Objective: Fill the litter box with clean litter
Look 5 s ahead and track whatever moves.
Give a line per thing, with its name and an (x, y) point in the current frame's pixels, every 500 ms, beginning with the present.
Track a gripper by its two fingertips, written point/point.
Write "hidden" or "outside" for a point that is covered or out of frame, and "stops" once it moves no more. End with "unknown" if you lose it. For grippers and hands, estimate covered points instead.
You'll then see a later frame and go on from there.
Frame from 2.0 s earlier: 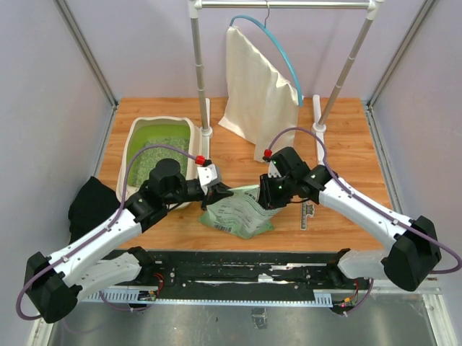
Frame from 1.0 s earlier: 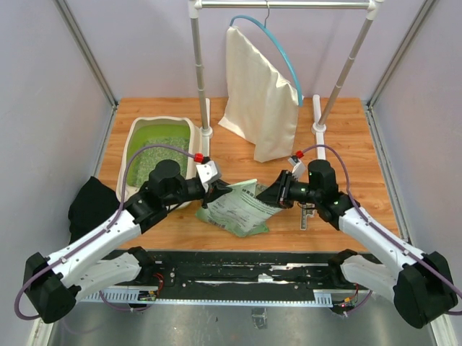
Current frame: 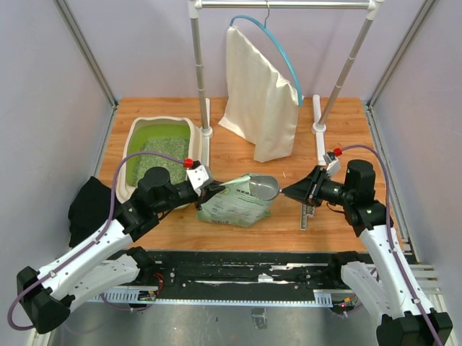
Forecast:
green litter bag: (235, 201) (235, 199) (234, 200) (233, 200) (232, 200) (230, 199) (229, 193) (227, 189) stops
metal scoop: (264, 187) (267, 182) (268, 182) (266, 184) (267, 184) (273, 178) (279, 172) (273, 173) (256, 172) (229, 167) (202, 162)
robot's left gripper: (225, 186)/(225, 186) (228, 184)/(228, 184) (225, 184)/(225, 184) (225, 183)/(225, 183) (222, 183)/(222, 183) (220, 180)/(220, 180) (210, 167)/(224, 178) (185, 170)/(210, 175) (172, 186)/(195, 181) (168, 202)/(191, 194) (162, 202)/(183, 191)
robot's right gripper: (284, 190)/(285, 192) (288, 186)/(290, 188) (294, 183)/(296, 186) (290, 186)/(291, 189) (292, 187)/(293, 189) (299, 181)/(300, 183) (304, 180)/(306, 181) (302, 177)/(304, 178) (282, 180)/(283, 182) (248, 185)/(250, 187) (223, 169)/(226, 170)

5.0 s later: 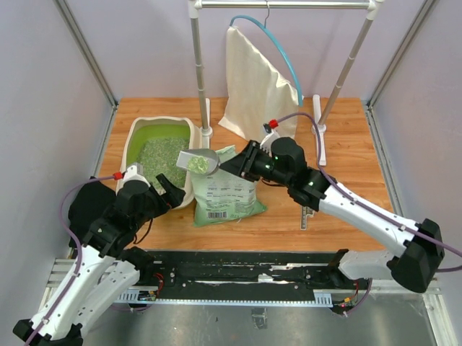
metal scoop: (201, 161) (176, 139) (170, 134) (168, 130) (173, 130) hidden (190, 130) (235, 144) (267, 158) (288, 168) (292, 172)
robot's left gripper: (162, 201)/(183, 191) (141, 182)/(163, 169) (137, 186)/(159, 174) (136, 186)/(158, 174) (136, 187)/(158, 174) (135, 187)/(156, 174) (141, 186)/(161, 174) (153, 181)/(174, 173) (176, 161)/(200, 160) (198, 145)/(220, 151) (209, 150)/(226, 158)
robot's right gripper: (221, 166)/(224, 168) (189, 140)/(193, 141) (175, 138)/(180, 138) (175, 131)/(180, 130) (177, 139)/(181, 136) (178, 132)/(183, 129) (198, 131)/(203, 128) (254, 158)/(258, 158) (285, 170)/(290, 169) (308, 180)/(313, 180) (309, 183)/(314, 183)

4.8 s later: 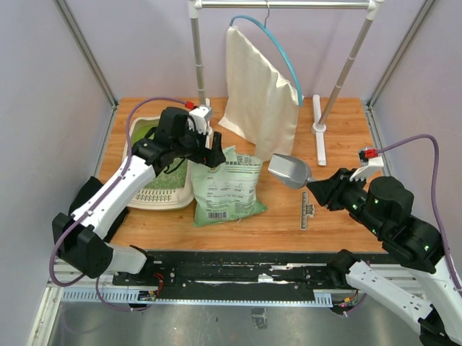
green litter bag: (227, 189) (227, 189) (234, 190) (238, 198) (239, 209) (242, 212) (248, 213) (248, 215) (245, 215) (244, 213) (243, 206)
metal scoop: (292, 172) (292, 173) (293, 172) (288, 179) (279, 190) (278, 197) (276, 203) hidden hidden hidden (260, 195)
robot's left gripper: (205, 151)/(225, 158) (214, 160)/(223, 165) (226, 169)/(226, 169) (226, 189)/(226, 189) (228, 191)/(228, 191) (230, 192)/(230, 192) (239, 195)/(239, 195) (244, 199)/(244, 199) (244, 200)/(244, 200) (243, 199)/(243, 199) (233, 194)/(233, 194)
robot's right gripper: (309, 182)/(314, 182) (309, 183)/(313, 183) (310, 184)/(315, 184) (307, 186)/(312, 185) (297, 192)/(302, 191) (299, 198)/(304, 196) (293, 202)/(298, 201) (272, 214)/(277, 213) (257, 213)/(260, 213) (257, 204)/(259, 206) (271, 198)/(273, 200)

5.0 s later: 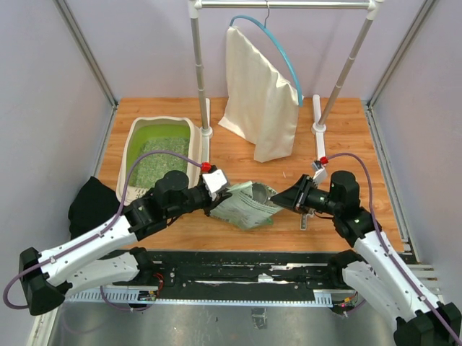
green litter bag: (243, 205) (240, 200) (240, 200) (240, 200) (239, 200) (238, 200) (238, 200) (237, 197) (234, 193) (232, 185) (231, 181)
metal scoop: (260, 195) (263, 189) (268, 188) (270, 188) (268, 188) (268, 187) (271, 184) (278, 173) (277, 172) stops
robot's left gripper: (233, 194)/(233, 194) (229, 191)/(229, 191) (229, 191)/(229, 191) (228, 191)/(228, 191) (227, 192)/(227, 192) (227, 191)/(227, 191) (227, 190)/(227, 190) (229, 184)/(229, 184) (228, 177)/(229, 178) (221, 158)/(241, 165) (187, 158)/(212, 160)
robot's right gripper: (272, 198)/(274, 199) (282, 192)/(284, 194) (289, 191)/(292, 192) (293, 191)/(295, 193) (289, 192)/(290, 194) (291, 192)/(292, 194) (296, 188)/(297, 190) (304, 180)/(306, 181) stops

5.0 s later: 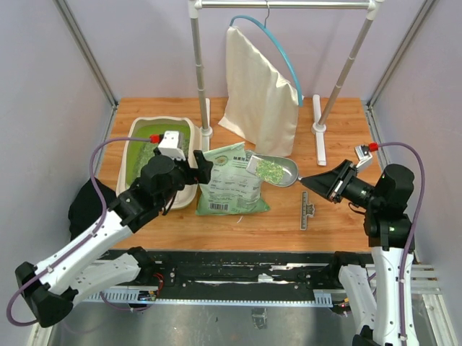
metal scoop: (275, 170) (269, 173) (241, 173) (213, 174) (187, 172) (175, 164) (163, 155) (154, 146) (167, 135) (172, 132) (169, 145)
robot's left gripper: (185, 159)/(211, 161) (180, 177)/(204, 176) (173, 181)/(196, 177) (160, 181)/(184, 175) (150, 182)/(174, 175) (143, 180)/(167, 172) stops
robot's right gripper: (302, 179)/(303, 181) (296, 180)/(297, 182) (275, 185)/(277, 186) (242, 188)/(245, 190) (203, 169)/(206, 170) (178, 152)/(182, 153) (168, 153)/(172, 153) (163, 146)/(167, 145) (174, 131)/(178, 131) (180, 137)/(185, 136) (176, 148)/(180, 145)

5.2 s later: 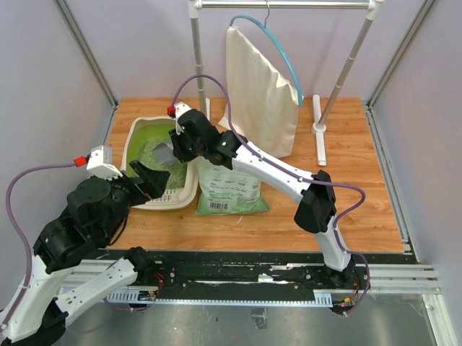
green litter bag: (231, 181) (231, 181) (231, 181) (231, 181) (231, 181) (231, 181) (231, 181) (232, 183) (234, 189) (236, 201) (237, 208)
metal scoop: (166, 153) (173, 150) (185, 149) (225, 155) (275, 156) (294, 168) (303, 177) (300, 178) (292, 177) (282, 182) (274, 187)
robot's left gripper: (144, 178)/(168, 171) (145, 178)/(168, 171) (147, 178)/(170, 172) (157, 178)/(180, 173) (177, 175)/(200, 173) (197, 155)/(223, 161) (216, 143)/(238, 154) (217, 146)/(230, 155) (227, 169)/(227, 169) (225, 193)/(225, 193) (226, 196)/(226, 196)
robot's right gripper: (175, 154)/(179, 151) (187, 148)/(192, 145) (196, 151)/(201, 148) (246, 161)/(250, 159) (291, 168)/(296, 167) (308, 179)/(313, 179) (316, 187)/(322, 187) (315, 190)/(321, 190) (310, 184)/(315, 183) (300, 186)/(305, 185) (282, 193)/(287, 191)

